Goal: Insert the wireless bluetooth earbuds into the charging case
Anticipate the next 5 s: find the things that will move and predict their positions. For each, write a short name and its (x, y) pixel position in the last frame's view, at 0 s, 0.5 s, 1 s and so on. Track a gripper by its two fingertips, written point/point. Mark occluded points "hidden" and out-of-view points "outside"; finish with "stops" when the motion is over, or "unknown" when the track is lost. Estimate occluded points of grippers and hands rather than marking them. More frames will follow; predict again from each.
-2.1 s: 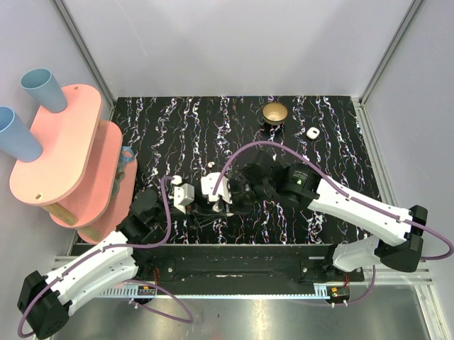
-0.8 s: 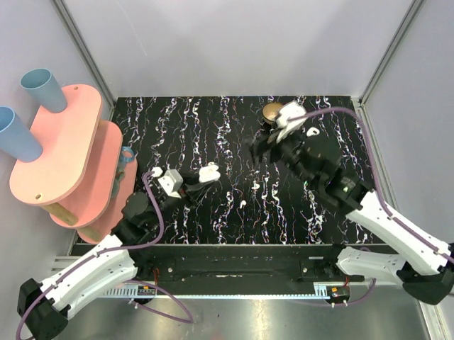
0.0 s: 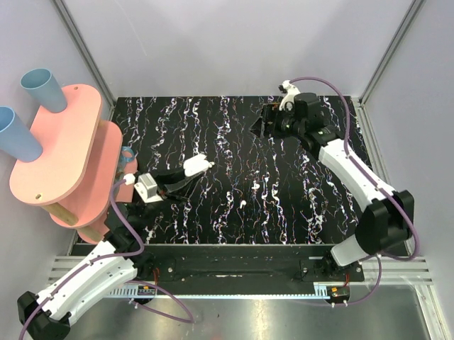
robot's right gripper: (250, 130)/(267, 129) (237, 140)/(248, 141) (224, 139)/(232, 141) (214, 148)/(222, 149) (209, 157)/(217, 156) (209, 160)/(216, 159) (207, 162)/(214, 160) (209, 165)/(214, 163) stops

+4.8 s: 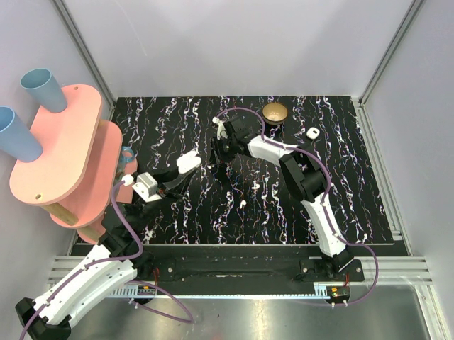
white oval charging case: (189, 162) (188, 162) (188, 162) (187, 161) (187, 161) (186, 160) (185, 160) (184, 160) (185, 160) (190, 163) (211, 175)
white earbud: (211, 166) (211, 167) (211, 168) (216, 176) (219, 180) (220, 180) (220, 180) (219, 180) (219, 173) (233, 165) (248, 164)
robot's left gripper: (191, 161)/(196, 166) (191, 161)/(196, 166) (190, 161)/(196, 166) (189, 160)/(195, 165) (189, 160)/(195, 165) (187, 160)/(193, 164) (187, 160)/(193, 164) (186, 160)/(192, 164) (187, 160)/(192, 165) (192, 162)/(198, 167) (216, 176)/(219, 183)
robot's right gripper: (210, 165)/(214, 164) (210, 167)/(213, 166) (209, 169)/(211, 168) (214, 173)/(215, 172) (218, 180)/(221, 180) (218, 180)/(222, 180) (221, 180)/(224, 180) (223, 179)/(223, 179) (222, 176)/(222, 176) (236, 165)/(236, 165) (260, 158)/(260, 158)

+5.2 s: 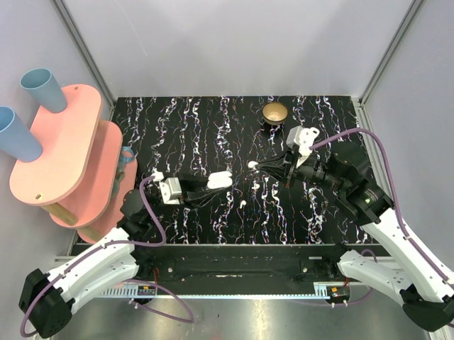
white oval charging case: (220, 180) (226, 181) (226, 181) (225, 182) (224, 183) (224, 182) (223, 180) (223, 178) (219, 168) stops
white earbud: (253, 164) (246, 180) (238, 183) (234, 182) hidden hidden hidden hidden hidden hidden hidden
robot's left gripper: (222, 179)/(225, 187) (228, 180)/(230, 188) (228, 180)/(230, 188) (228, 181)/(230, 189) (228, 182)/(229, 189) (228, 182)/(229, 189) (226, 179)/(228, 187) (225, 178)/(227, 185) (222, 168)/(225, 174) stops
robot's right gripper: (257, 163)/(257, 163) (250, 178)/(250, 178) (240, 182)/(240, 182) (234, 180)/(234, 180) (234, 181)/(234, 181) (233, 182)/(233, 182) (237, 183)/(238, 176) (240, 179)/(246, 161) (231, 138)/(254, 124) (236, 120)/(256, 115) (231, 135)/(250, 133)

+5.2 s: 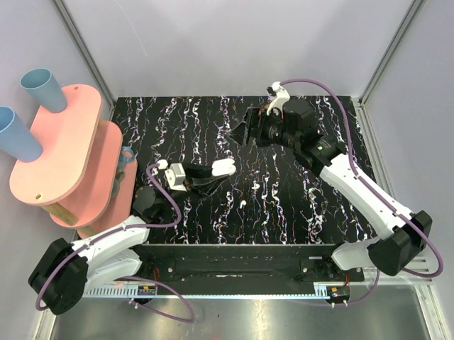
white oval charging case: (223, 167) (223, 167) (222, 169) (220, 166) (223, 157) (232, 154) (241, 155) (241, 159) (237, 167) (232, 167) (228, 168)
robot's left gripper: (226, 167)/(229, 174) (226, 166)/(229, 172) (225, 166)/(228, 172) (223, 165)/(226, 171) (221, 149)/(225, 152) (234, 156)/(237, 156) (243, 156)/(246, 155) (242, 160)/(245, 158) (237, 168)/(240, 166) (231, 167)/(238, 161) (223, 168)/(232, 163)
robot's right gripper: (229, 135)/(248, 133) (217, 146)/(239, 140) (215, 148)/(237, 141) (220, 148)/(244, 141) (239, 141)/(264, 137) (253, 156)/(276, 157) (258, 156)/(282, 156) (260, 156)/(284, 156) (261, 156)/(285, 156) stops

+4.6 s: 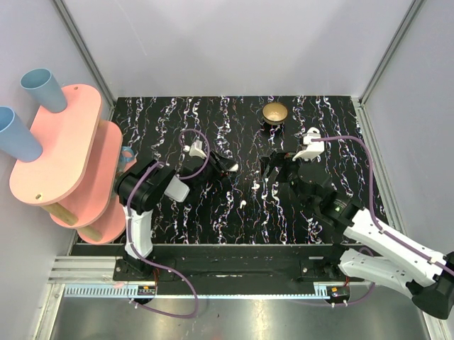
small white case with dark spot: (313, 132) (313, 132) (313, 132) (313, 132) (313, 132) (313, 132) (312, 133) (312, 134) (309, 136) (294, 136) (271, 133)
robot's left gripper: (228, 167)/(235, 161) (220, 168)/(230, 164) (216, 168)/(228, 163) (202, 154)/(218, 151) (180, 146)/(199, 144) (176, 148)/(194, 145) (179, 149)/(196, 146) (182, 150)/(198, 147) (186, 148)/(202, 147) (191, 146)/(205, 149) (215, 152)/(233, 163)
robot's right gripper: (261, 156)/(285, 156) (264, 155)/(289, 155) (267, 153)/(292, 154) (302, 135)/(323, 146) (314, 120)/(331, 133) (310, 123)/(327, 133) (309, 128)/(324, 135) (307, 131)/(319, 136) (308, 132)/(317, 136) (294, 131)/(302, 137) (265, 129)/(271, 136)

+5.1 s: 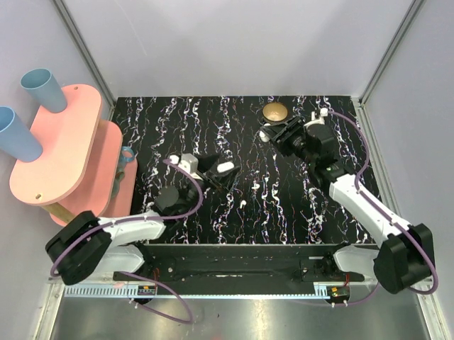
small white case with dark spot: (265, 133) (255, 143) (250, 152) (247, 153) (246, 152) (245, 151) (245, 150) (245, 150) (241, 150) (230, 150) (234, 160)
robot's left gripper: (221, 154)/(240, 166) (235, 166)/(257, 180) (232, 160)/(255, 175) (236, 155)/(256, 165) (235, 152)/(251, 158) (239, 150)/(252, 154) (245, 150)/(252, 153) (247, 150)/(253, 153) (243, 151)/(249, 154) (233, 151)/(237, 155) (238, 162)/(240, 167)
robot's right gripper: (263, 129)/(268, 136) (253, 138)/(257, 145) (247, 148)/(251, 155) (244, 149)/(248, 156) (244, 149)/(248, 156) (243, 149)/(247, 155) (242, 148)/(246, 155) (243, 148)/(247, 154) (241, 148)/(247, 156) (241, 145)/(254, 148) (232, 152)/(244, 157)

